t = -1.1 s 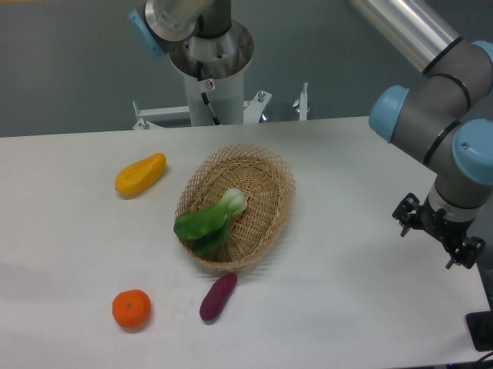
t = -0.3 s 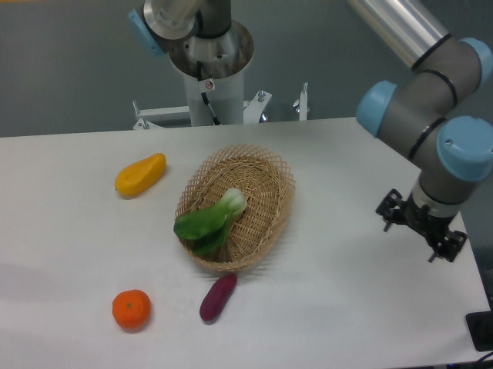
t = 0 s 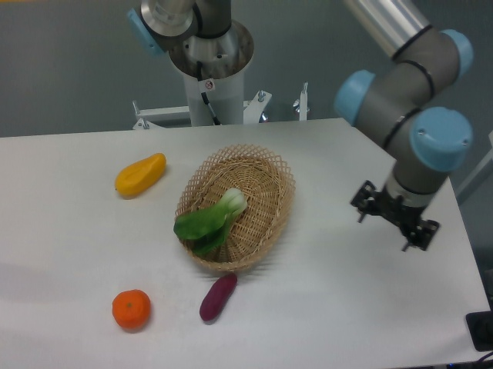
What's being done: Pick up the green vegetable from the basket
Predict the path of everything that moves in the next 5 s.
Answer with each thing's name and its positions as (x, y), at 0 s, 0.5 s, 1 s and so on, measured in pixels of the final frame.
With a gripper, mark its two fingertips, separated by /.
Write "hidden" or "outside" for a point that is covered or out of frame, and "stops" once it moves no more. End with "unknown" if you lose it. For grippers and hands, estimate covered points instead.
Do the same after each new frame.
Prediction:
green bok choy: (210, 221) (210, 221) (210, 221) (210, 221) (210, 221) (210, 221) (210, 221) (225, 224) (272, 236) (319, 247) (359, 255)
gripper: (403, 244)/(363, 219) (326, 237)/(291, 210) (277, 232)/(248, 203) (254, 229)/(227, 200) (242, 227)/(216, 198) (236, 225)/(211, 196) (230, 220)/(215, 203) (231, 219)/(218, 205) (261, 221)/(245, 208) (327, 237)/(308, 225) (382, 242)/(368, 234)

